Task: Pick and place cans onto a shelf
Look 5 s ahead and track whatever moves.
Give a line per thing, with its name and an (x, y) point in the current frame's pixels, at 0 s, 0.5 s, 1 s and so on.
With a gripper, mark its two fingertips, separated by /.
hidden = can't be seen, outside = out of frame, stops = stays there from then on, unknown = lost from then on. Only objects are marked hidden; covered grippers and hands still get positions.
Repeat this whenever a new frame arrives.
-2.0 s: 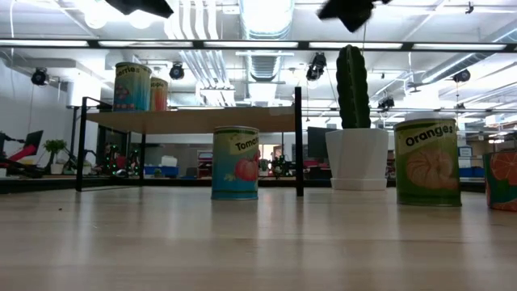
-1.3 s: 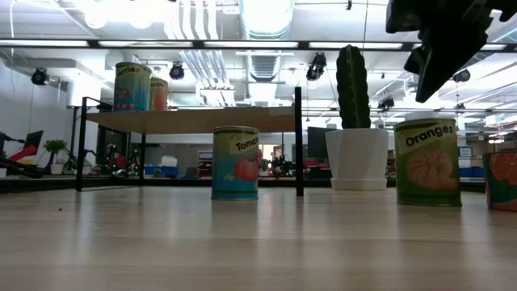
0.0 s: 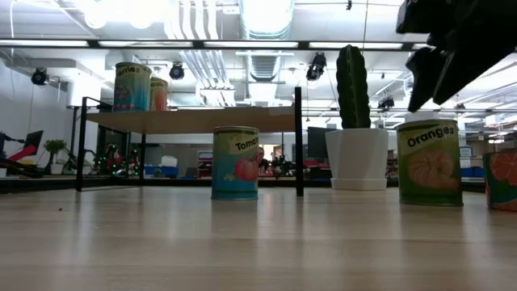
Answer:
green oranges can: (430, 162) (430, 162) (429, 162) (429, 162) (422, 141) (372, 58) (284, 40) (220, 46) (204, 74) (200, 87) (200, 94)
robot's right gripper: (437, 102)/(412, 110) (461, 127)/(434, 135) (452, 143)/(423, 148) (447, 154)/(420, 156) (434, 134)/(415, 142) (381, 13)/(366, 46) outside/(274, 5) (213, 38)/(224, 51) (194, 73)/(205, 80) (195, 79)/(208, 84) (195, 85)/(208, 90)

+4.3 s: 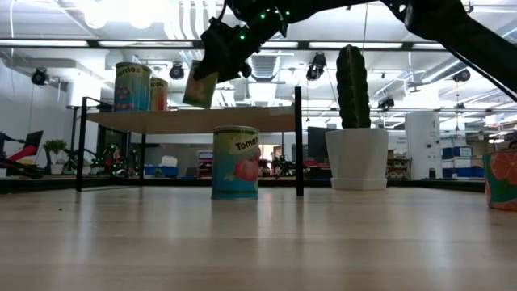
green oranges can: (200, 84) (200, 91) (200, 98) (197, 98) (193, 99) (191, 99) (187, 100) (185, 101) (184, 101) stops
robot's right gripper: (196, 76)/(208, 81) (194, 87)/(208, 92) (205, 75)/(217, 82) (214, 85)/(220, 90) (208, 90)/(208, 90) (204, 96)/(204, 96) (198, 95)/(198, 95) (198, 95)/(198, 95) (199, 97)/(199, 97) (197, 97)/(197, 97) (194, 98)/(194, 98)

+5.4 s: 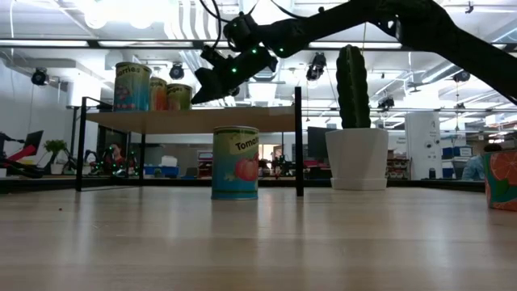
green oranges can: (179, 102) (177, 102) (177, 102) (174, 102) (174, 102) (174, 102) (174, 102) (174, 102) (171, 102) (167, 103) (166, 102)
robot's left gripper: outside outside outside outside outside outside (176, 73)/(176, 73) (178, 86)/(178, 86) (174, 92)/(174, 92) (170, 91)/(170, 91) (170, 83)/(170, 83)
robot's right gripper: (192, 100)/(192, 100) (188, 94)/(188, 94) (193, 101)/(193, 101) (188, 92)/(188, 92) (209, 72)/(209, 72) (230, 46)/(230, 46) (252, 31)/(252, 31) (255, 43)/(255, 43) stops

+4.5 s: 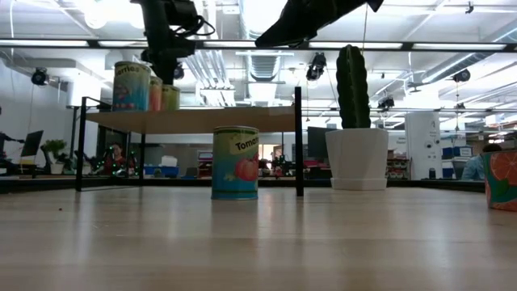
robot's left gripper: (170, 91)/(170, 91) (170, 83)/(170, 83) (140, 54)/(140, 54) (128, 77)/(128, 77) (132, 72)/(132, 72) (131, 78)/(131, 78) (134, 76)/(134, 76) (138, 77)/(138, 77) (132, 73)/(132, 73) (131, 81)/(131, 81) (136, 79)/(136, 79)

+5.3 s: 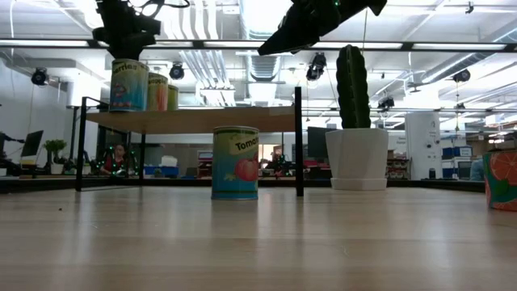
short orange-patterned can: (514, 180) (514, 180) (514, 180) (514, 180) (514, 180) (514, 180) (514, 180) (515, 180) (512, 174) (478, 122) (327, 44)
robot's left gripper: (136, 79)/(136, 79) (149, 36)/(149, 36) (167, 8)/(167, 8) outside outside outside outside outside outside outside outside
robot's right gripper: (259, 52)/(259, 52) (259, 54)/(259, 54) (265, 55)/(265, 55) (325, 51)/(325, 51) (476, 76)/(476, 76) outside outside/(498, 123) outside/(509, 148) outside (513, 105)/(483, 123) (335, 21)/(331, 49)

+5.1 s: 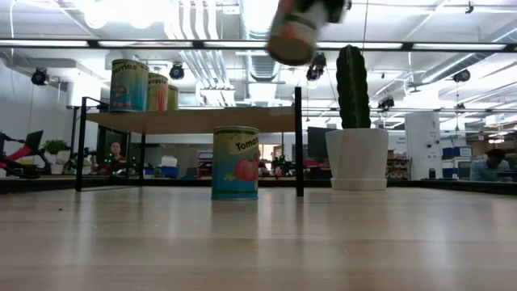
short orange-patterned can: (296, 32) (225, 65) (223, 90) (222, 95) stops
robot's left gripper: outside outside outside outside outside (178, 32)/(178, 32) (176, 76)/(176, 76) (175, 85)/(175, 85) stops
robot's right gripper: (305, 15)/(304, 42) (229, 58)/(237, 69) (227, 85)/(234, 92) (223, 88)/(230, 94) (231, 48)/(236, 57) outside outside outside outside stops

